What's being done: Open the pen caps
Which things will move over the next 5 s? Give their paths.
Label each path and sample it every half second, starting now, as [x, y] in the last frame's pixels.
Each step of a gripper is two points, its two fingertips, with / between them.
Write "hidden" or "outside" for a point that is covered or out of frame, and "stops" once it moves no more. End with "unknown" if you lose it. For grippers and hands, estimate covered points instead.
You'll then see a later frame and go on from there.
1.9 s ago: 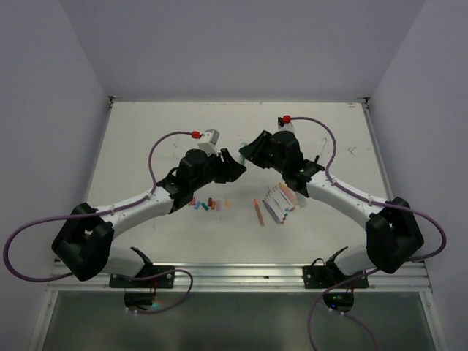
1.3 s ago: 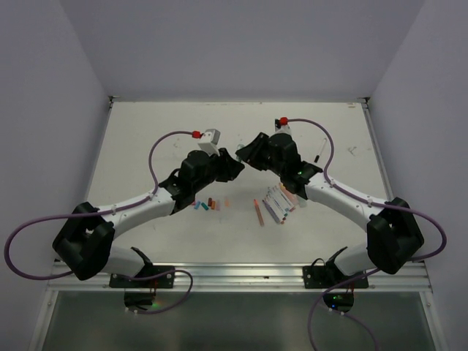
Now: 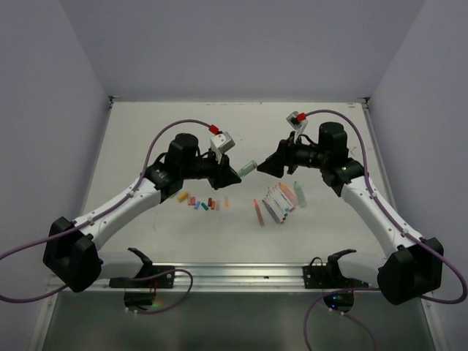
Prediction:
pale green highlighter: [244, 170] [246, 183] [247, 181] [248, 181] [248, 182] [248, 181] [247, 178] [246, 179] [243, 181] [239, 190] hidden
robot's left gripper: [239, 177]/[241, 179] [239, 188]/[240, 190] [241, 187]/[241, 189] [241, 187]/[241, 190] [241, 188]/[241, 190] [236, 186]/[236, 188] [236, 186]/[236, 188] [237, 181]/[238, 183] [243, 190]/[247, 193] [239, 200]/[244, 201] [226, 198]/[233, 198]
robot's right gripper: [258, 167]/[266, 160] [258, 179]/[260, 170] [254, 183]/[255, 176] [254, 182]/[255, 178] [254, 181]/[254, 179] [260, 179]/[261, 176] [261, 177]/[262, 174] [255, 169]/[257, 166] [245, 175]/[247, 172] [242, 187]/[244, 184] [236, 198]/[237, 194]

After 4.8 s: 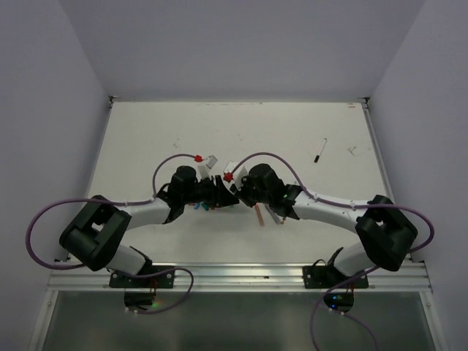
pale green highlighter: hidden hidden [230, 217] [234, 210] [234, 211] [233, 213] [232, 211] [230, 196] [236, 196] [248, 203] [253, 188]
robot's left gripper: [232, 200]/[238, 200] [208, 188]/[216, 187] [195, 183]/[205, 181] [194, 176]/[205, 175] [194, 179]/[206, 178] [196, 181]/[207, 180] [199, 181]/[210, 181] [213, 190]/[221, 191] [208, 186]/[216, 186] [202, 186]/[211, 186] [201, 185]/[210, 186]
robot's right gripper: [236, 194]/[238, 191] [237, 200]/[238, 197] [233, 216]/[241, 200] [239, 182]/[253, 172] [236, 197]/[248, 192] [235, 202]/[242, 200] [235, 198]/[237, 198] [227, 179]/[228, 179] [233, 186]/[235, 186] [241, 196]/[242, 196] [245, 177]/[247, 177]

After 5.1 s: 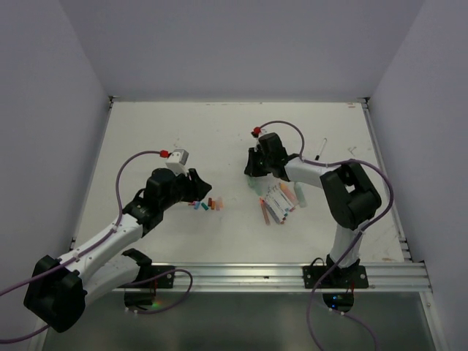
pale green highlighter: [253, 184] [249, 178] stops
white marker with black tip: [320, 150] [320, 150] [320, 150] hidden hidden [251, 148] [244, 168] [239, 179] [238, 181] stops
robot's left gripper: [201, 185]/[210, 186] [200, 185]/[210, 186] [200, 185]/[210, 186] [201, 186]/[210, 187] [201, 185]/[211, 186] [207, 163]/[218, 168] [212, 160]/[222, 174] [216, 167]/[221, 188] [228, 171]/[230, 190] [231, 177]/[231, 190] [230, 183]/[230, 186]
robot's right gripper: [246, 172]/[248, 171] [256, 152]/[269, 150] [308, 150]/[321, 153] [313, 158]/[322, 161] [317, 158]/[319, 159] [272, 155]/[274, 154] [256, 173]/[257, 171] [256, 181]/[256, 179] [252, 183]/[252, 181] [249, 185]/[248, 183] [248, 185]/[248, 183]

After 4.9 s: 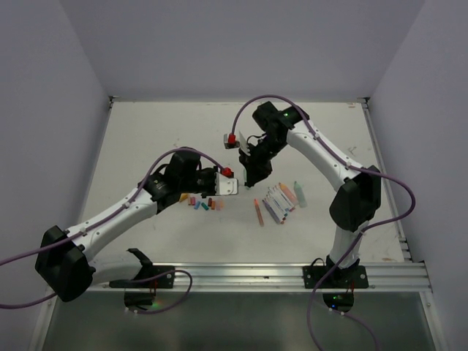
white marker with black tip: [237, 184] [235, 179] [233, 174] [234, 164] [234, 161] [234, 164] [234, 174] [233, 186] stops
black marker cap: hidden hidden [241, 164] [240, 154] [239, 151] [237, 152] [234, 160] [230, 173] hidden hidden hidden
robot's left gripper: [230, 181]/[230, 187] [230, 184]/[230, 186] [229, 181]/[230, 182] [233, 172]/[234, 173] [232, 170]/[233, 171] [231, 169]/[233, 171] [206, 158]/[224, 165] [225, 159]/[234, 163] [234, 167]/[236, 168] [232, 166]/[234, 167] [231, 164]/[232, 164]
robot's right gripper: [248, 185]/[248, 183] [247, 184]/[247, 175] [244, 166]/[255, 154] [237, 164]/[247, 160] [226, 167]/[233, 164] [225, 165]/[227, 164] [231, 175]/[233, 173] [230, 188]/[232, 186] [229, 188]/[231, 185] [226, 187]/[228, 185] [221, 183]/[223, 179]

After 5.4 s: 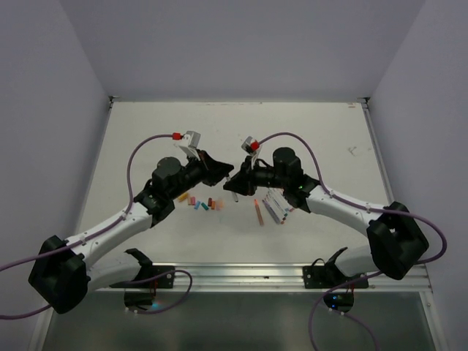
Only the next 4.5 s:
white marker with black tip: [231, 186] [239, 202] [249, 216] [256, 213] [261, 212] stops
robot's left gripper: [230, 164]/[231, 164] [218, 136]/[220, 136] [201, 98]/[203, 98] [224, 179]/[226, 179] [226, 199]/[228, 199] [223, 197]/[230, 197] [208, 158]/[233, 157] [114, 137]/[146, 129] [97, 163]/[129, 153] [103, 164]/[135, 154]
robot's right gripper: [224, 186]/[225, 184] [229, 195]/[230, 193] [241, 216]/[243, 214] [248, 213]/[250, 212] [257, 209]/[261, 208] [251, 200]/[265, 197] [279, 157]/[308, 153] [355, 157]/[390, 163] [350, 167]/[385, 172] [348, 163]/[384, 168]

